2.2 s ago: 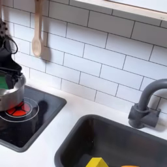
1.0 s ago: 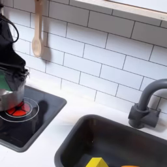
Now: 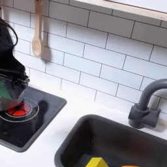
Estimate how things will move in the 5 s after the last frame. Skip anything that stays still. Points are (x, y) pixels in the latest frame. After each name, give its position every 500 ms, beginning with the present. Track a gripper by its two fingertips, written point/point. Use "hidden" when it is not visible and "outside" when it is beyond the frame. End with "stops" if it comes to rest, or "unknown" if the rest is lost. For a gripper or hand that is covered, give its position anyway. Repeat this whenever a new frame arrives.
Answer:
green block: (6, 89) (13, 95) (15, 99) (14, 92) (21, 80) (36, 84) (55, 107) (56, 117) (55, 121) (49, 129) (47, 134)
gripper: outside/(17, 90) (7, 89)/(23, 94) (8, 98)/(23, 103) (9, 88)/(24, 93) (13, 72)/(30, 78) (30, 74)/(47, 80) (50, 99)/(66, 107) (51, 110)/(67, 119) (48, 114)/(62, 123) (42, 124)/(55, 133) (39, 130)/(52, 139)

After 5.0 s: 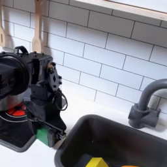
green block: (47, 134) (50, 133) (51, 132) stops
steel pot: (4, 89) (4, 89) (4, 89) (4, 89) (4, 89) (4, 89) (4, 89) (3, 91) (4, 92) (4, 94) (5, 95)
gripper: (39, 130)/(52, 139) (35, 124)/(52, 135) (32, 102)/(50, 112) (21, 81)/(40, 91) (11, 79)/(29, 88) (8, 83)/(25, 91) (15, 92)/(18, 93) (17, 93)/(18, 93) (19, 95)/(19, 95) (19, 97)/(19, 97) (21, 99)/(21, 99)

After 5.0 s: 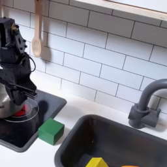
steel pot: (5, 95) (8, 97) stops
gripper: (21, 99)/(21, 99) (24, 101)/(24, 101) (20, 100)/(26, 103) (15, 84)/(33, 92) (21, 77)/(39, 86) (31, 73)/(51, 80) (39, 89)/(59, 97) (42, 105)/(61, 113) (42, 114)/(61, 122) (40, 117)/(58, 126) (44, 122)/(62, 131)

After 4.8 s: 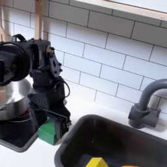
green block: (51, 132) (51, 132) (52, 133) (54, 125) (57, 112) (61, 98) (69, 89) (77, 80) (86, 71) (88, 62) (93, 67)
gripper: (43, 121)/(61, 130) (45, 126)/(61, 135) (46, 128)/(59, 136) (47, 123)/(60, 131) (51, 112)/(63, 120) (56, 96)/(69, 103) (60, 81)/(74, 88) (71, 71)/(85, 78) (80, 65)/(95, 71) (82, 59)/(97, 60) (86, 65)/(100, 61)

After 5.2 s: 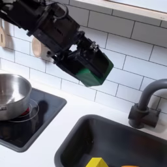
green block: (94, 71) (97, 90) (87, 106) (73, 114) (58, 113) (45, 107) (38, 94) (32, 81) (32, 80) (32, 91) (29, 98)
gripper: (89, 71)/(102, 67) (94, 92)/(107, 87) (82, 105)/(96, 105) (70, 110)/(84, 115) (55, 109)/(68, 120) (42, 100)/(54, 113) (34, 86)/(46, 99) (26, 74)/(42, 81) (29, 74)/(46, 79) (27, 87)/(45, 91) (25, 95)/(44, 98)

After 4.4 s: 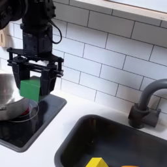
green block: (32, 89) (30, 96) (28, 106) (28, 118) (28, 121) (29, 116) (24, 102) (17, 92) (9, 86) (7, 89) (8, 93)
gripper: (28, 85)/(45, 89) (25, 94)/(44, 98) (27, 103)/(46, 106) (26, 116)/(46, 120) (25, 116)/(42, 123) (25, 113)/(40, 119) (19, 98)/(34, 106) (11, 84)/(26, 91) (4, 80)/(19, 87) outside/(15, 88) (1, 87)/(16, 94)

